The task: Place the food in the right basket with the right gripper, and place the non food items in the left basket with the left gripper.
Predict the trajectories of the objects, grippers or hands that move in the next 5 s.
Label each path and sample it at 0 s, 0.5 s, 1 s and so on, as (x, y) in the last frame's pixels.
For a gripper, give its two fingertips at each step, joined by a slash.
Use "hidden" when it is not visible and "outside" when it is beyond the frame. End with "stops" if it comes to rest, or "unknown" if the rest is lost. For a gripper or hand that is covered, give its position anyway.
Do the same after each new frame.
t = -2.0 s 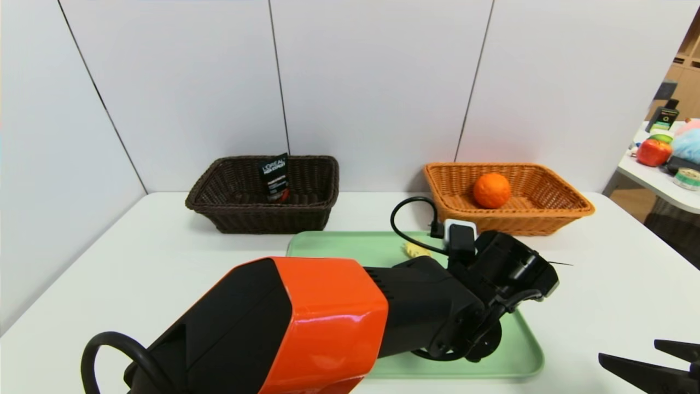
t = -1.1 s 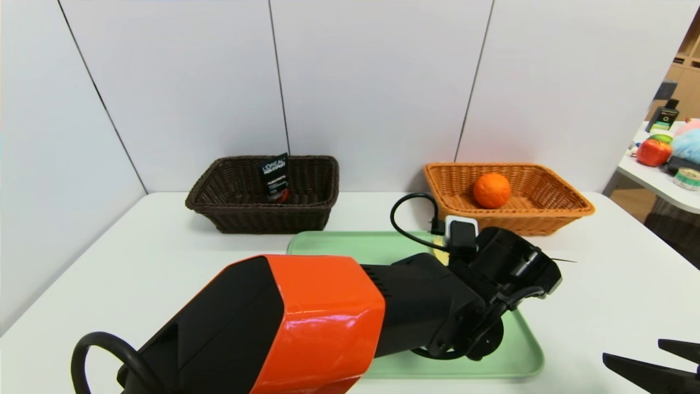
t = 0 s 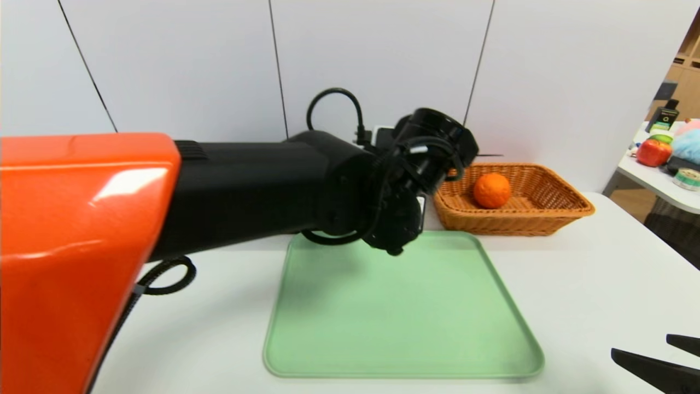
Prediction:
yellow pasta spoon with green handle: hidden hidden (243, 134) (259, 140) (272, 155) (271, 175) (271, 191) (271, 204) stops
robot's left gripper: (380, 211)/(384, 211) (293, 163)/(297, 163) (243, 143)/(246, 143) (249, 142)/(250, 144) (264, 161)/(265, 164) (262, 177)/(262, 179) (266, 189)/(267, 191) (266, 176)/(268, 199) (265, 149)/(272, 181) (248, 140)/(272, 157) (162, 178)/(216, 182)
robot's right gripper: (624, 361)/(678, 345) (627, 364)/(681, 348) (629, 363)/(682, 346) (630, 363)/(684, 347) (635, 369)/(688, 351) (633, 369)/(686, 352) (632, 374)/(685, 356) (635, 374)/(687, 356) (638, 372)/(690, 353) (641, 366)/(692, 346) (649, 349)/(698, 329)

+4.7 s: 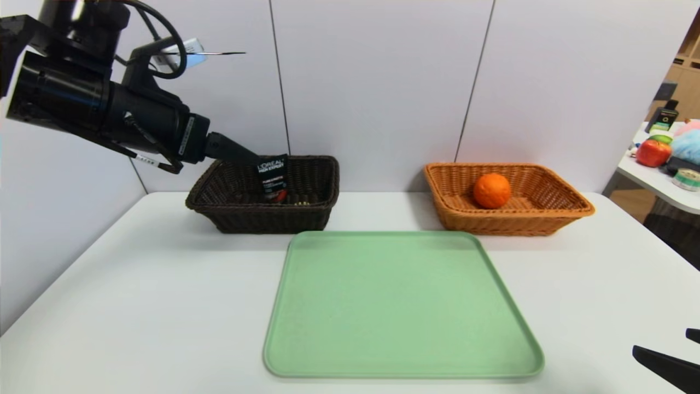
robot's left gripper: (225, 150)/(259, 161) (125, 202)/(189, 207) (33, 281)/(117, 285) outside/(73, 331) outside/(43, 376) outside outside outside outside outside outside
robot's right gripper: (644, 359)/(695, 340) (651, 344)/outside (671, 344)/outside outside outside outside outside outside outside outside outside

